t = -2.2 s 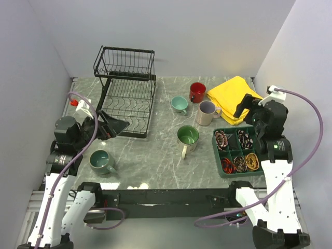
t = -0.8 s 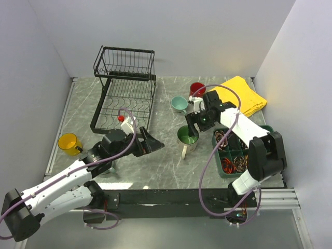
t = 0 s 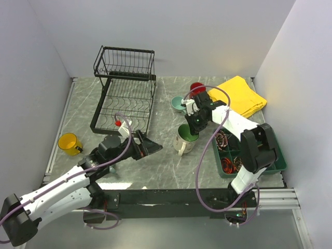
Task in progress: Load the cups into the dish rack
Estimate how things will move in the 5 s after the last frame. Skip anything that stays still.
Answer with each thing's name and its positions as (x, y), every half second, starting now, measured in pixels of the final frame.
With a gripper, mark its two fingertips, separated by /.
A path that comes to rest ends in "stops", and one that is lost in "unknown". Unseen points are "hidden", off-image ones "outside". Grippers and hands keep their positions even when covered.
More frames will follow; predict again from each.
floral mug with green interior: (186, 139) (181, 124) (176, 106) (171, 100) (168, 100) (168, 101) (169, 100) (169, 97) (169, 96) (161, 99) (142, 102)
robot's left gripper: (153, 150)/(162, 146) (164, 140)/(167, 135) (174, 128)/(173, 123) (177, 122)/(173, 117) (178, 120)/(173, 115) (177, 121)/(175, 118) (178, 120)/(176, 117) (178, 117)/(175, 115) (177, 116)/(176, 115) (165, 117)/(164, 117) (147, 118)/(147, 118)
robot's right gripper: (192, 134)/(192, 133) (189, 98)/(190, 97) (186, 85)/(187, 84) (178, 90)/(178, 89) (176, 87)/(176, 86) (175, 89)/(176, 87) (176, 88)/(177, 87) (177, 85)/(177, 83) (173, 93)/(179, 82) (171, 108)/(179, 87) (183, 113)/(193, 92)

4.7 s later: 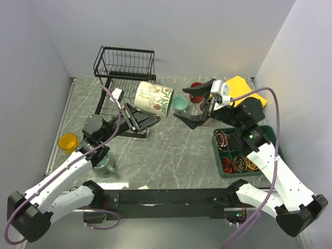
floral mug with green interior: (154, 99) (134, 104) (122, 105) (114, 106) (112, 101) (112, 95) (113, 93) stops
robot's left gripper: (159, 117)/(159, 117) (140, 119)/(141, 119) (126, 120)/(128, 119) (117, 118)/(119, 117) (113, 112)/(116, 112) (110, 105)/(119, 102) (107, 100)/(120, 96) (105, 107)/(108, 105) (108, 114)/(108, 114) (114, 109)/(114, 109) (115, 102)/(117, 101)
robot's right gripper: (174, 112)/(182, 90) (189, 119)/(201, 99) (201, 130)/(215, 114) (203, 132)/(217, 118) (204, 132)/(218, 119) (205, 132)/(219, 120) (205, 133)/(219, 121) (205, 135)/(220, 123) (207, 135)/(222, 124) (209, 133)/(225, 123) (210, 133)/(225, 123)

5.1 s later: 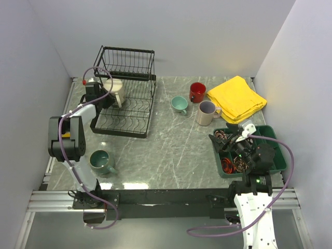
floral mug with green interior: (114, 92) (115, 87) (116, 80) stops
robot's left gripper: (115, 100)/(116, 99) (116, 97)/(117, 96) (117, 89)/(118, 87) (110, 96)/(115, 90) (100, 101)/(114, 97) (103, 122)/(118, 121) stops
robot's right gripper: (210, 133)/(225, 123) (210, 133)/(226, 123) (211, 133)/(227, 122) (211, 133)/(227, 123) (211, 127)/(226, 117) (212, 102)/(225, 96) (207, 99)/(218, 94) (204, 106)/(211, 97) (205, 106)/(209, 96) (205, 111)/(206, 105) (204, 108)/(204, 107)

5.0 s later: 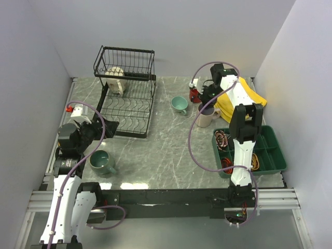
pale pink mug: (206, 115) (196, 114) (190, 96) (190, 80) (185, 79) (183, 80) (186, 80) (173, 87) (144, 88) (121, 100) (110, 101)
robot's left gripper: (103, 123)/(117, 122) (114, 125)/(126, 125) (128, 115)/(131, 118) (166, 104)/(164, 107) (185, 89)/(185, 91) (194, 92)/(196, 93) (194, 93)/(194, 94) (180, 102)/(181, 103) (153, 101)/(154, 101) (128, 112)/(130, 112) (116, 113)/(118, 112)
robot's right gripper: (204, 108)/(204, 107) (198, 108)/(198, 107) (192, 88)/(193, 88) (199, 68)/(199, 69) (192, 75)/(192, 75) (191, 75)/(192, 75) (191, 77)/(191, 77) (188, 86)/(190, 83) (189, 102)/(192, 94) (195, 122)/(200, 113) (202, 134)/(208, 125)

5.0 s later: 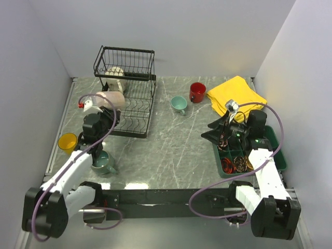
pale pink mug: (110, 101) (109, 100) (109, 97) (110, 95) (112, 93) stops
robot's left gripper: (116, 112)/(119, 111) (112, 112)/(115, 111) (111, 106)/(114, 104) (113, 107)/(115, 106) (110, 103)/(117, 99) (110, 103)/(120, 97) (115, 102)/(125, 96) (105, 99)/(118, 92) (95, 106)/(110, 101) (105, 124)/(117, 120) (108, 127)/(120, 122)
robot's right gripper: (201, 134)/(207, 125) (205, 132)/(211, 123) (207, 132)/(214, 123) (209, 131)/(215, 122) (209, 131)/(216, 122) (211, 130)/(218, 122) (214, 129)/(221, 121) (214, 131)/(221, 123) (218, 97)/(228, 93) (203, 77)/(214, 78) (201, 87)/(209, 88)

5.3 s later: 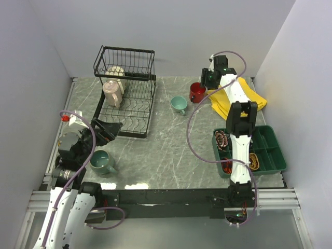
red mug: (197, 92) (197, 92) (196, 92) (199, 87) (202, 80) (199, 82) (189, 94) (185, 98) (187, 96) (185, 95) (164, 94)
robot's left gripper: (110, 128)/(121, 123) (116, 128)/(125, 123) (121, 128)/(127, 123) (127, 129)/(129, 123) (138, 127)/(136, 120) (164, 118)/(159, 116) (190, 122)/(186, 122) (200, 116)/(196, 115) (197, 113)/(196, 113) (195, 113)/(195, 113) (175, 110)/(174, 110)
robot's right gripper: (199, 88)/(207, 89) (201, 90)/(204, 90) (199, 90)/(203, 91) (201, 93)/(202, 93) (208, 80)/(209, 80) (209, 71)/(210, 70) (192, 85)/(193, 84) (187, 88)/(188, 87) (190, 85)/(191, 83) (191, 86)/(191, 85) (187, 100)/(192, 90)

